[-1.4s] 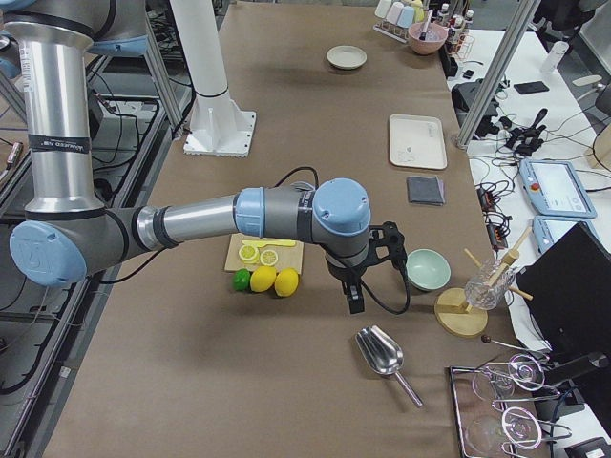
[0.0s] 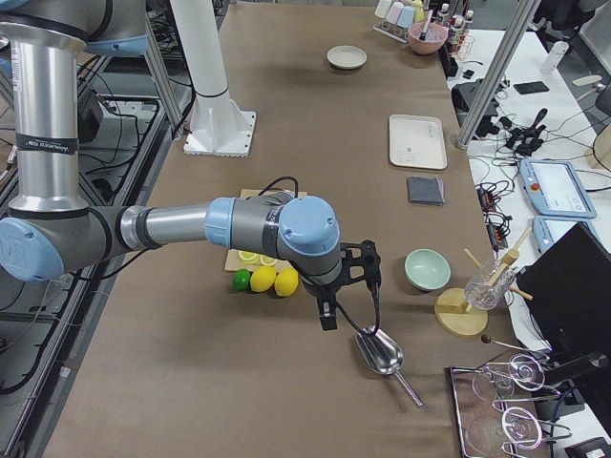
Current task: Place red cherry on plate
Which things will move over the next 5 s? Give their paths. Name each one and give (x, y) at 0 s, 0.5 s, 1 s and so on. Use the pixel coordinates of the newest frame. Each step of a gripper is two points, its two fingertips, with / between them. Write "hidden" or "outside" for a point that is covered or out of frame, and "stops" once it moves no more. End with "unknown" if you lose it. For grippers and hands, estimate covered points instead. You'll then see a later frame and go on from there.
robot's left gripper: outside (349, 9)/(345, 11) (350, 25)/(346, 27) (350, 35)/(345, 38) (349, 42)/(344, 46) (348, 44)/(343, 48) (348, 47)/(343, 51) (346, 52)/(345, 53) (346, 53)/(346, 53) (352, 50)/(352, 51) (362, 46)/(362, 46)
robot's right gripper: (327, 280)/(332, 320) (327, 279)/(330, 318) (327, 273)/(330, 312) (327, 271)/(330, 309) (324, 271)/(327, 310) (322, 272)/(325, 311) stops

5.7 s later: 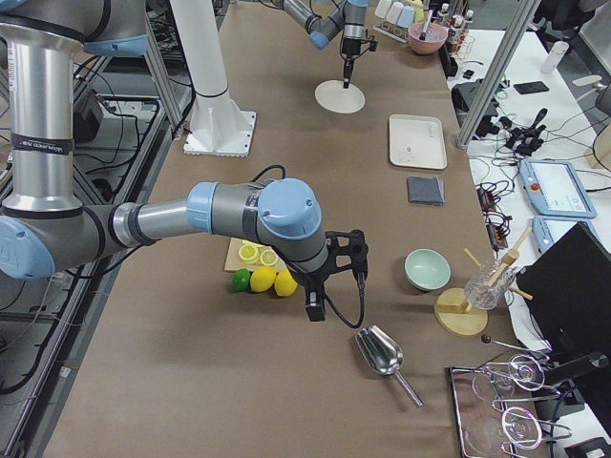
cream round plate: (340, 96) (336, 110) (331, 124) (330, 131) stops
robot's left gripper: (345, 89)/(345, 89) (334, 109)/(333, 109) (337, 115)/(336, 115) (339, 122)/(338, 122) (340, 123)/(339, 123) (348, 110)/(344, 114) (366, 61)/(362, 62) (365, 24)/(360, 24) (354, 12)/(348, 11) stops
robot's right gripper: (319, 272)/(321, 312) (313, 277)/(312, 317) (305, 279)/(303, 320) (299, 281)/(295, 322) (297, 282)/(293, 323) (296, 280)/(291, 321) (297, 274)/(292, 315) (301, 260)/(297, 299) (321, 230)/(324, 264) (321, 179)/(323, 205) (305, 167)/(307, 188)

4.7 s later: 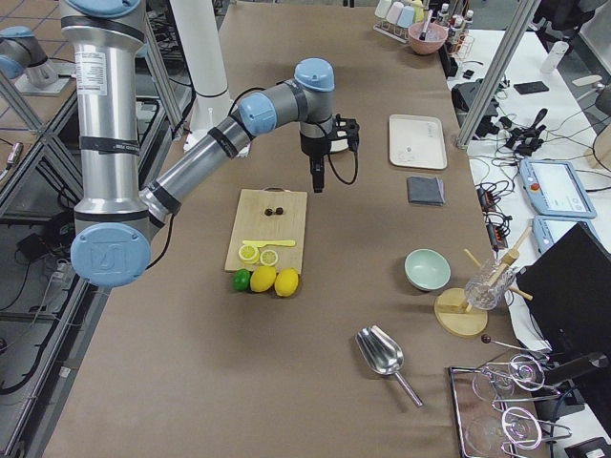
pair of dark red cherries: (274, 211) (274, 211) (274, 211) (274, 211) (274, 211) (274, 211) (274, 211) (274, 211) (283, 194) (296, 168) (310, 145)
robot's right gripper: (316, 169)/(319, 193) (298, 172)/(299, 192) (286, 191)/(286, 211) (284, 196)/(283, 216) (283, 199)/(283, 218) (278, 199)/(276, 217) (274, 203)/(273, 217) (273, 212)/(273, 214) (276, 207)/(275, 209) (287, 183)/(287, 185) (314, 130)/(313, 132)

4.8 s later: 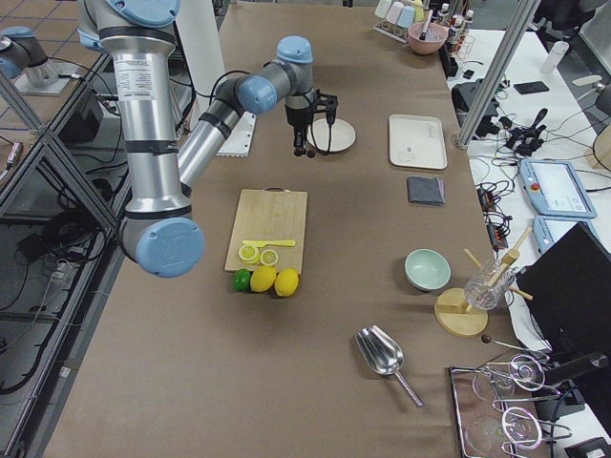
pair of dark red cherries: (305, 153) (320, 133) (335, 114) (344, 112) (343, 127) (335, 131) (327, 132) (324, 134) (326, 137) stops
robot's right gripper: (303, 152)/(303, 154) (329, 108)/(329, 110) (337, 96)/(337, 97) (344, 112)/(345, 113) (342, 132)/(342, 133) (333, 130)/(333, 131) (324, 132)/(324, 133) (322, 135)/(322, 136) (324, 136)/(324, 138) (329, 132)/(329, 139) (334, 107)/(335, 121)

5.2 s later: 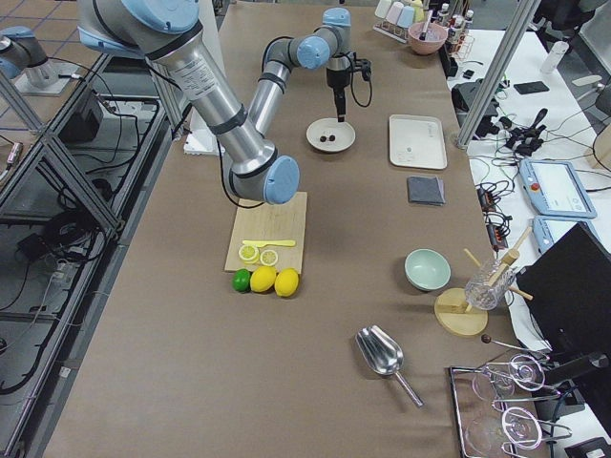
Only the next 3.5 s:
robot's left gripper: (341, 4)/(340, 5) (337, 6)/(335, 8) (336, 10)/(333, 12) (336, 11)/(333, 13) (336, 12)/(332, 16) outside/(339, 5) outside outside
robot's right gripper: (339, 109)/(341, 124) (357, 161)/(364, 178) (374, 217)/(386, 239) (359, 252)/(371, 280) (343, 283)/(353, 317) (339, 298)/(349, 335) (343, 299)/(353, 336) (345, 299)/(355, 337)

